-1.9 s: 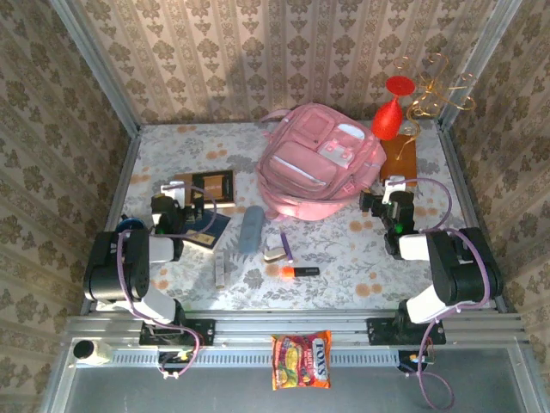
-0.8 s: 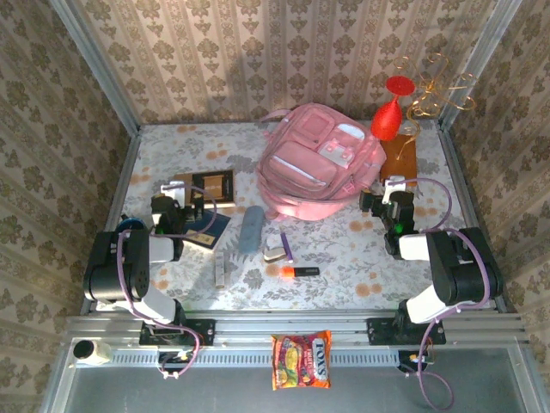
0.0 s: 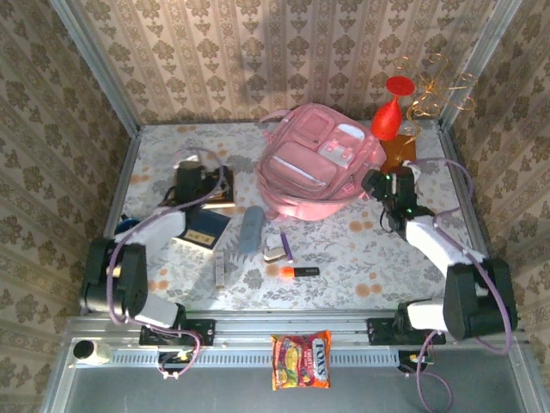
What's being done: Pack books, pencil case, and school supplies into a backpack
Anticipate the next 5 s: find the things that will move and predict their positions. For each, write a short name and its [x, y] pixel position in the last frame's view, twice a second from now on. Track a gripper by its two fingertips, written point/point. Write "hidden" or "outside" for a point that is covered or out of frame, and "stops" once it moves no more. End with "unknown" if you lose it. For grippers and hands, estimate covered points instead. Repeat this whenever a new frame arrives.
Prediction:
pink backpack: [318, 162] [318, 162] [318, 163] [312, 163] [310, 166] [305, 165] [303, 164] [300, 167] [299, 165] stops
left gripper: [225, 177]/[223, 194] [278, 179]/[276, 195] [272, 187]/[271, 196] [257, 176]/[256, 183] [251, 176]/[251, 182] [243, 173]/[243, 179] [242, 166]/[242, 172] [230, 149]/[232, 162] [273, 185]/[269, 204] [307, 214]/[297, 230] [311, 203]/[303, 218]
right gripper: [366, 176]/[366, 193] [353, 178]/[354, 190] [352, 188]/[353, 195] [346, 190]/[346, 197] [348, 185]/[348, 191] [351, 177]/[352, 183] [354, 183]/[358, 194] [347, 185]/[350, 202] [339, 177]/[342, 194] [337, 172]/[339, 189] [337, 171]/[339, 189]

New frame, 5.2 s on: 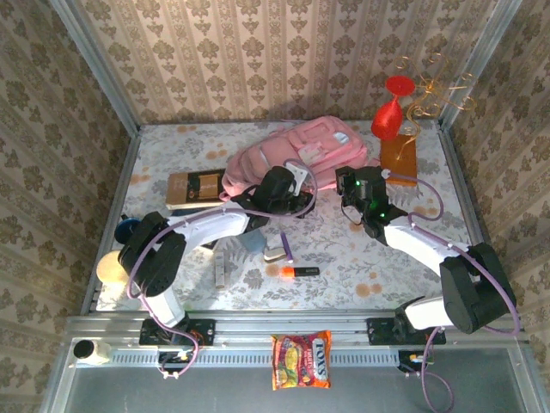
left gripper: [312, 200]/[305, 214] [303, 196]/[298, 211] [297, 197]/[292, 212] [308, 198]/[303, 210] [312, 196]/[307, 206] [316, 195]/[310, 205] [313, 195]/[308, 205] [305, 196]/[300, 206] [295, 197]/[290, 206] [282, 200]/[278, 208] [275, 203]/[272, 211]
right gripper: [337, 171]/[339, 188] [338, 172]/[339, 188] [338, 173]/[340, 188] [339, 173]/[341, 188] [341, 172]/[343, 188] [341, 172]/[343, 188] [341, 172]/[342, 188] [340, 174]/[342, 190] [340, 176]/[342, 192] [344, 182]/[346, 196] [342, 189]/[346, 201]

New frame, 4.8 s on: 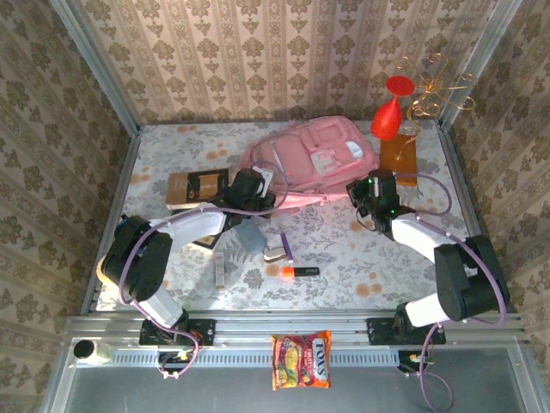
pink backpack: [308, 163] [309, 163] [310, 163] [311, 163] [314, 163] stops
left gripper: [273, 202]/[270, 210] [279, 205]/[275, 213] [284, 208]/[280, 217] [286, 210]/[282, 219] [283, 210]/[279, 218] [274, 206]/[269, 214] [279, 210]/[275, 218] [282, 213]/[277, 222] [275, 211]/[270, 221] [284, 212]/[276, 224] [290, 210]/[284, 221]
right gripper: [347, 187]/[351, 199] [335, 193]/[339, 203] [323, 199]/[327, 208] [316, 201]/[320, 210] [324, 201]/[327, 207] [332, 196]/[334, 202] [323, 198]/[327, 205] [324, 201]/[327, 208] [334, 199]/[336, 205] stops

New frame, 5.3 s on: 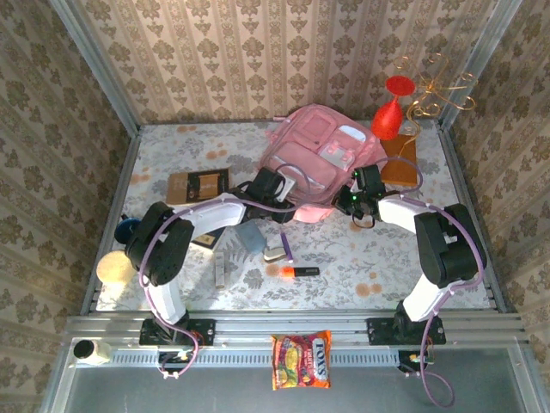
pink backpack: [318, 163] [317, 163] [313, 163] [307, 163] [302, 163] [301, 164] [300, 165] [300, 166] stops
purple pen: [286, 246] [286, 246] [287, 248] [288, 250] [289, 252] [291, 254] [295, 256] stops
left gripper: [293, 209]/[288, 219] [292, 206]/[287, 215] [287, 208]/[282, 217] [282, 210]/[277, 218] [276, 212]/[271, 220] [278, 213]/[273, 222] [280, 215]/[275, 223] [283, 216]/[278, 224] [289, 215]/[284, 223] stops
right gripper: [334, 199]/[337, 205] [334, 199]/[337, 205] [334, 194]/[336, 200] [333, 188]/[335, 194] [333, 183]/[334, 189] [334, 187]/[336, 193] [335, 193]/[337, 199] [337, 196]/[339, 202] [333, 191]/[335, 199] [325, 208]/[327, 215] [339, 206]/[341, 212]

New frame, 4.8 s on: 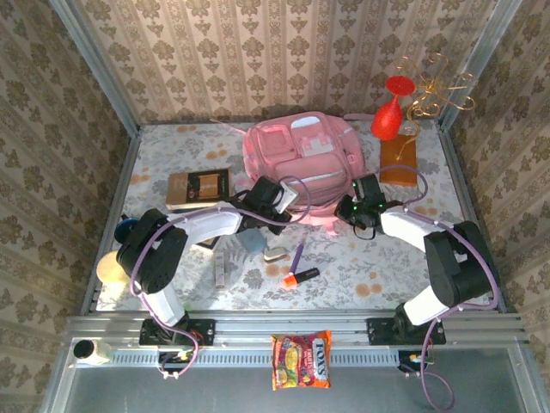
left gripper: [290, 218]/[284, 226] [293, 220]/[288, 228] [291, 219]/[286, 228] [287, 217]/[282, 226] [282, 215]/[277, 224] [274, 211]/[269, 220] [267, 208]/[262, 217] [262, 201]/[257, 213] [299, 215]/[292, 225] [315, 220]/[308, 229] [311, 219]/[306, 225]
right gripper: [336, 209]/[339, 215] [344, 201]/[347, 207] [350, 200]/[352, 206] [355, 204]/[357, 210] [360, 208]/[362, 214] [359, 209]/[361, 215] [354, 211]/[357, 217] [327, 216]/[330, 222] [340, 212]/[343, 218] [346, 211]/[349, 217] [346, 211]/[348, 217]

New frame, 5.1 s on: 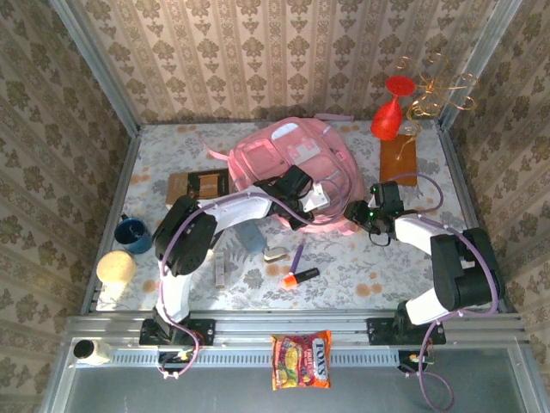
left gripper: [310, 219]/[305, 224] [289, 184]/[284, 188] [278, 169]/[274, 174] [277, 171]/[272, 175] [275, 176]/[271, 180] [274, 178]/[269, 182] [274, 180]/[268, 186] [287, 181]/[277, 191] [293, 178]/[286, 186] [296, 188]/[290, 193] [302, 202]/[296, 207]
right gripper: [345, 211]/[348, 217] [328, 220]/[330, 227] [319, 195]/[321, 213] [315, 180]/[324, 195] [315, 181]/[324, 194] [316, 179]/[325, 189] [315, 178]/[323, 186] [314, 180]/[320, 187] [310, 182]/[320, 192] [315, 182]/[327, 195] [324, 181]/[333, 195]

